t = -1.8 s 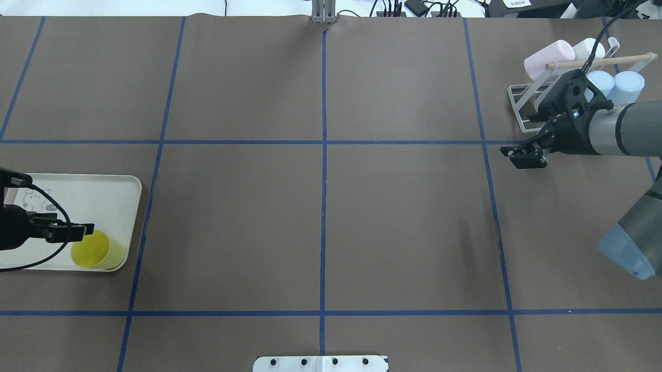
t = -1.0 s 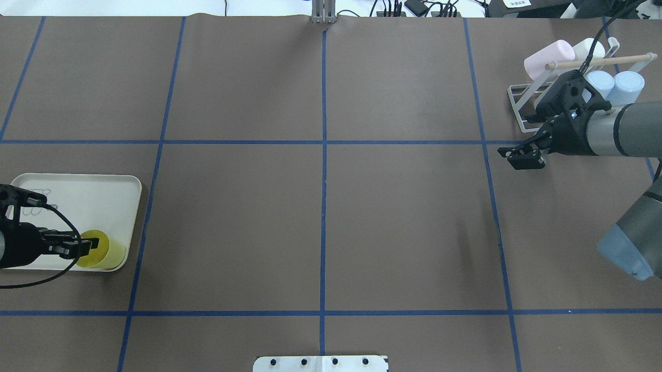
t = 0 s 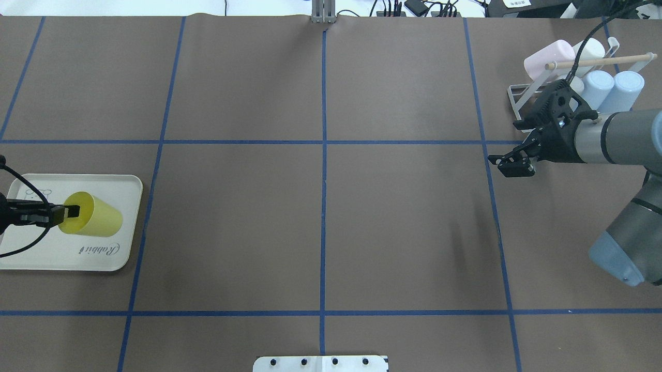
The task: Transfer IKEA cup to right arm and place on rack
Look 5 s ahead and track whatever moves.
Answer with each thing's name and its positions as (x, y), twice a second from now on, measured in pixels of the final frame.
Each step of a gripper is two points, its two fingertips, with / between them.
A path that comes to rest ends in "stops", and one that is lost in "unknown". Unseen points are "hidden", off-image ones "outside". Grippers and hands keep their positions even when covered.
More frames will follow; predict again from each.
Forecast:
yellow cup: (91, 214) (168, 177) (245, 140) (289, 133) (303, 137) (305, 140) (307, 143) (308, 143) (313, 144) (335, 136) (378, 109)
robot's left gripper: (87, 198)/(88, 199) (171, 157)/(172, 156) (235, 142)/(236, 141) (279, 146)/(280, 145) (288, 153)/(289, 152) (289, 153)/(290, 152) (290, 157)/(290, 156) (291, 158)/(292, 157) (289, 160)/(292, 156) (256, 165)/(278, 135) (194, 168)/(219, 147)
robot's right gripper: (483, 158)/(505, 126) (449, 152)/(469, 119) (390, 142)/(413, 105) (339, 154)/(360, 113) (318, 171)/(336, 124) (311, 180)/(328, 132) (309, 181)/(326, 132) (309, 175)/(325, 130) (314, 169)/(326, 134) (334, 163)/(346, 129) (370, 135)/(382, 103)

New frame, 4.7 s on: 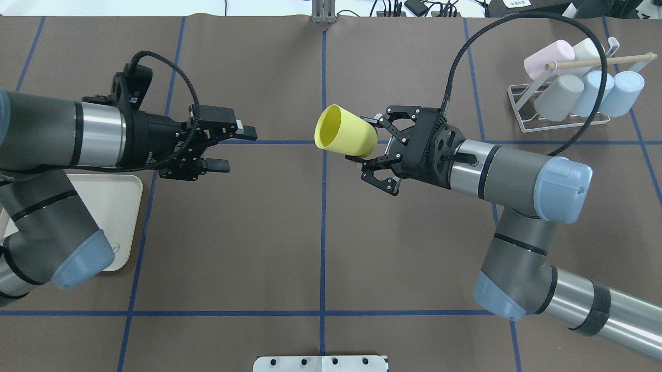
yellow cup: (345, 131) (399, 95) (491, 53) (590, 11) (618, 6) (634, 7) (633, 12) (623, 20) (622, 26) stops
robot's left gripper: (230, 165)/(254, 136) (172, 168)/(197, 152) (151, 170)/(177, 159) stops
robot's right gripper: (347, 155)/(360, 122) (395, 121)/(408, 90) (493, 62)/(508, 29) (614, 8)/outside outside outside outside (659, 10)/outside (660, 16)/(635, 0) (657, 21)/(631, 7) (661, 20)/(633, 8)

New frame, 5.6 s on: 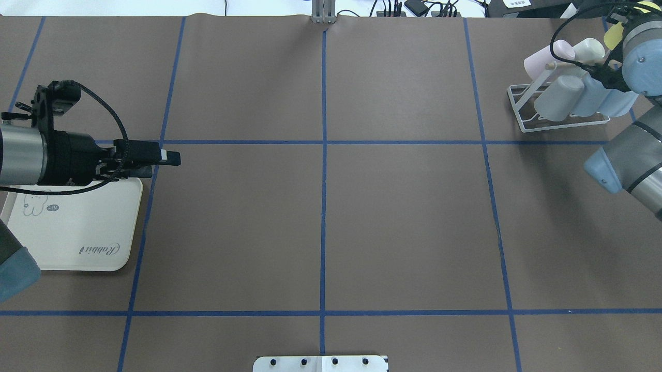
yellow cup: (624, 30) (624, 31) (623, 32) (620, 33) (620, 33) (621, 33) (624, 31) (623, 34) (615, 41) (611, 45) (608, 48)
robot's right gripper: (656, 20)/(628, 8) (655, 20)/(626, 8) (654, 22)/(625, 11) (648, 24)/(619, 13) (648, 25)/(619, 15) (650, 25)/(621, 14) (655, 23)/(625, 12) (655, 23)/(625, 13) (654, 24)/(622, 13) (656, 27)/(614, 13) (655, 11)/outside

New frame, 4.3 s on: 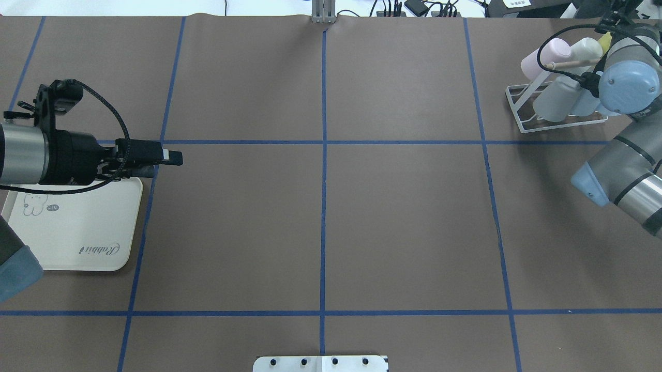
robot's left gripper: (155, 170)/(181, 159) (155, 170)/(181, 159) (153, 170)/(179, 159) (153, 170)/(178, 159) (153, 170)/(178, 159) (152, 170)/(178, 159) (151, 171)/(177, 160) (118, 168)/(146, 166) (9, 141)/(45, 158) outside outside
robot's right gripper: (653, 25)/(618, 13) (653, 22)/(612, 7) (655, 12)/outside (616, 51)/(628, 5) (591, 55)/(629, 19) (603, 77)/(643, 49) (638, 106)/outside outside outside outside outside

